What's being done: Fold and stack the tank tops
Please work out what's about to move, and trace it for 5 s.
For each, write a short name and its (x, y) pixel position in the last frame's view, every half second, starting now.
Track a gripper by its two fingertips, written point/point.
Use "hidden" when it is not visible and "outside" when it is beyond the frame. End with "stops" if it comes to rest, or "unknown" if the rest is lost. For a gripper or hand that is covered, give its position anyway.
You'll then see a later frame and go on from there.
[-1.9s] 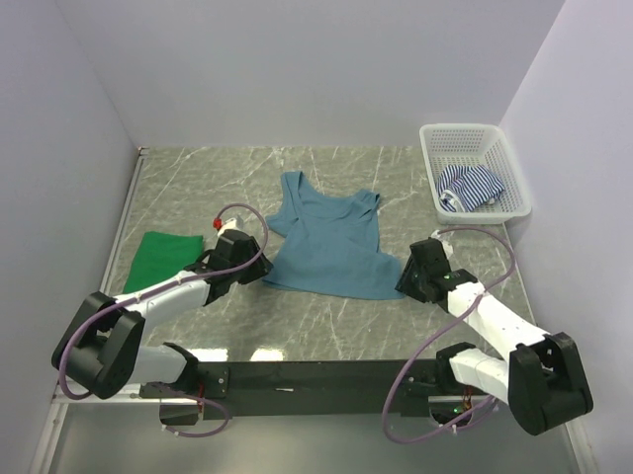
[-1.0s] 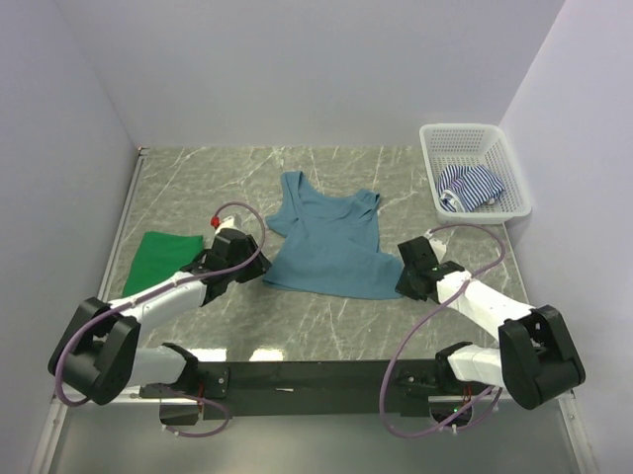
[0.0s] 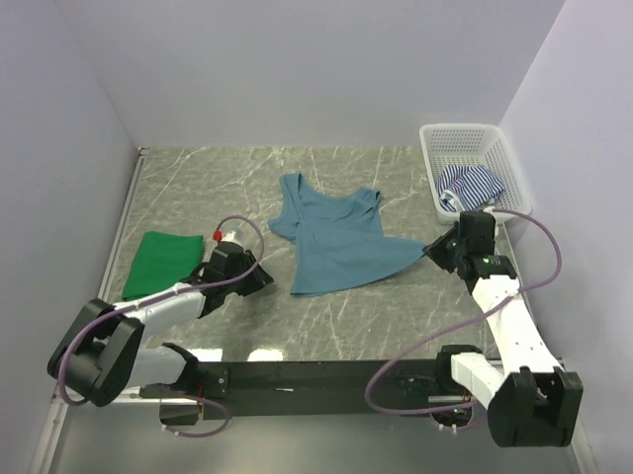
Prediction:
blue tank top: (339, 240) (340, 240) (341, 240) (341, 239) (336, 228) (327, 218) (336, 203) (331, 116) (325, 213) (327, 239) (327, 241)
robot's left gripper: (267, 282)/(272, 280) (284, 290)/(293, 286) (294, 290)/(303, 286) (302, 288)/(303, 288) (259, 236)/(259, 236) (213, 165)/(213, 165) (243, 123)/(243, 123) (227, 65)/(227, 65) (256, 245)/(256, 245) (260, 287)/(262, 284) (247, 270)/(256, 263)
robot's right gripper: (425, 249)/(425, 249) (430, 261)/(430, 261) (431, 262)/(431, 262) (431, 264)/(431, 264) (437, 241)/(437, 241) (464, 165)/(464, 165) (457, 143)/(457, 143) (430, 90)/(430, 90) (401, 256)/(401, 256) (412, 273)/(416, 286) (371, 280)/(381, 286)

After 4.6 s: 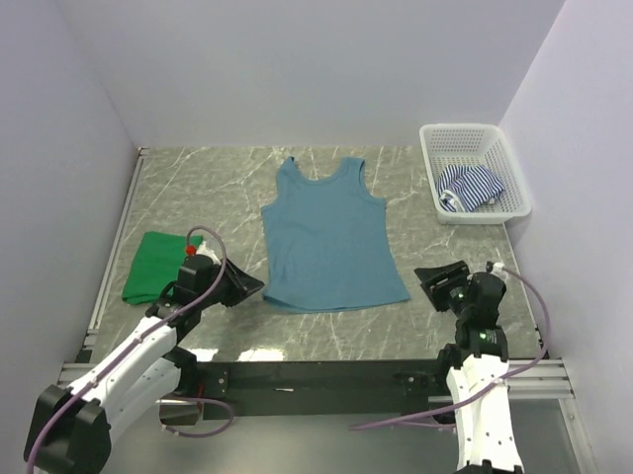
robot's left gripper: (258, 287)/(262, 284) (248, 257)/(256, 251) (256, 223)/(262, 219) (264, 220)/(264, 220) (261, 218)/(261, 218) (249, 214)/(258, 209) (253, 224)/(259, 221) (251, 210)/(257, 207) (253, 214)/(258, 210) (254, 226)/(260, 222) (258, 225)/(263, 221)
robot's right gripper: (416, 270)/(421, 283) (360, 279)/(370, 284) (276, 294)/(285, 294) (267, 304)/(278, 302) (284, 309)/(293, 306) (351, 285)/(364, 286) (279, 295)/(288, 293) (263, 306)/(272, 303) (262, 310)/(271, 307) (284, 313)/(284, 313) (283, 315)/(283, 315)

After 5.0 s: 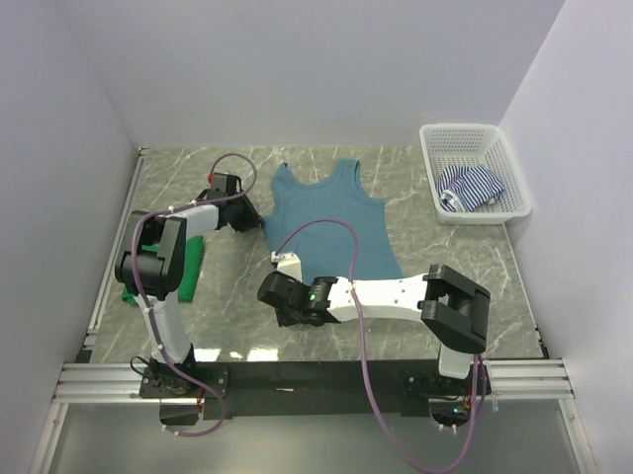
blue tank top: (329, 241) (327, 242) (322, 246) (315, 251) (322, 253) (328, 254) (331, 255) (331, 255) (331, 255) (331, 255) (326, 253)
robot's left gripper: (258, 225)/(263, 221) (262, 223)/(262, 223) (251, 224)/(251, 224) (247, 216)/(247, 216) (262, 205)/(262, 205) (294, 207)/(294, 207) (306, 209)/(306, 209) (302, 210)/(311, 206) (291, 192)/(294, 190) (303, 264)/(304, 264) (296, 270)/(297, 270)
robot's right gripper: (283, 315)/(283, 315) (280, 317)/(280, 317) (261, 323)/(261, 323) (248, 323)/(248, 323) (273, 319)/(273, 319) (305, 321)/(305, 321) (316, 326)/(316, 326) (317, 323)/(327, 324) (370, 272)/(381, 278) (387, 280)/(397, 285) (365, 301)/(374, 306)

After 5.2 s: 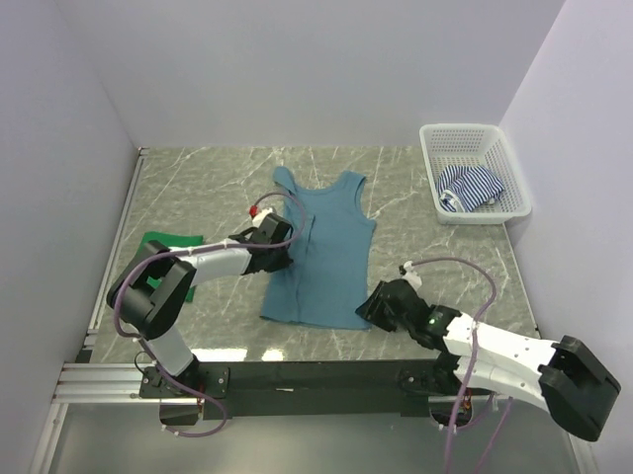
robot's left gripper: (286, 263)/(287, 263) (273, 255)/(283, 253) (322, 279)/(330, 279) (335, 315)/(345, 317) (343, 325)/(347, 326) (352, 337)/(352, 337) (356, 330)/(356, 330) (332, 321)/(332, 321) (305, 314)/(305, 314) (295, 313)/(296, 313) (295, 306)/(300, 306)
robot's right gripper: (357, 311)/(366, 316) (362, 295)/(374, 303) (370, 241)/(382, 248) (362, 229)/(373, 235) (366, 233)/(367, 233) (384, 238)/(384, 238) (387, 241)/(387, 241) (358, 219)/(358, 219) (337, 221)/(337, 221) (336, 218)/(336, 218) (336, 216)/(347, 219)

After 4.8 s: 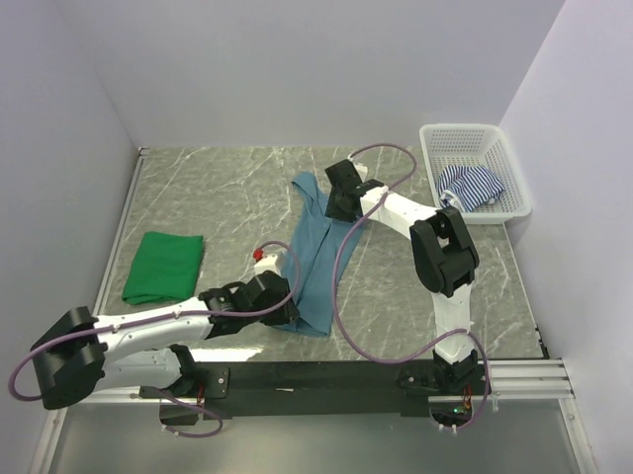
robot's left gripper: (291, 313)/(298, 312) (303, 302)/(309, 302) (293, 311)/(303, 312) (295, 314)/(299, 315) (301, 317)/(301, 317) (312, 321)/(312, 321) (292, 323)/(292, 323) (287, 323)/(287, 323) (281, 323)/(288, 323) (300, 312)/(309, 314) (314, 333)/(323, 337)
robot's right gripper: (331, 216)/(340, 218) (353, 215)/(363, 218) (331, 213)/(340, 214) (333, 220)/(342, 221) (339, 223)/(339, 223) (343, 220)/(343, 220) (341, 219)/(341, 219) (331, 217)/(331, 217) (326, 221)/(340, 221) (357, 214)/(370, 217) (351, 218)/(361, 221)

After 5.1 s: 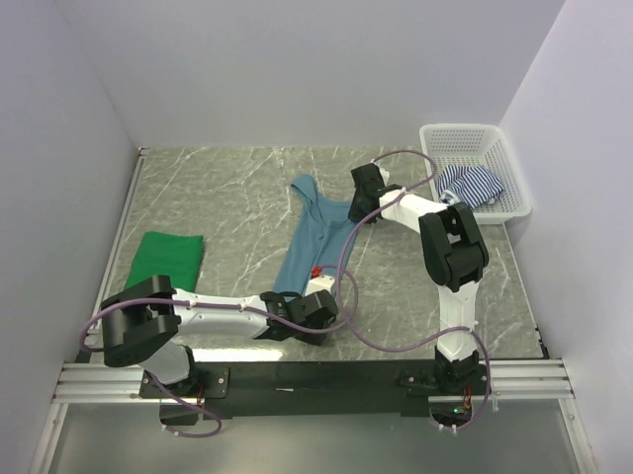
blue tank top: (318, 256) (326, 257) (330, 257) (330, 257) (330, 257) (330, 257) (330, 258) (333, 270) (335, 275) (336, 262) (337, 251)
robot's left gripper: (318, 334)/(324, 337) (336, 341)/(336, 341) (344, 329)/(356, 333) (280, 304)/(292, 302) (279, 321)/(292, 319) (282, 325)/(294, 323) (290, 324)/(291, 324) (293, 336)/(293, 336) (297, 334)/(297, 334) (298, 306)/(298, 306) (309, 257)/(309, 257)
robot's right gripper: (354, 219)/(358, 220) (360, 212)/(360, 212) (361, 207)/(376, 210) (369, 245)/(386, 250) (354, 313)/(370, 315) (345, 327)/(361, 330) (353, 332)/(354, 332) (362, 346)/(362, 346) (360, 345)/(360, 345) (364, 316)/(364, 316) (371, 268)/(371, 268)

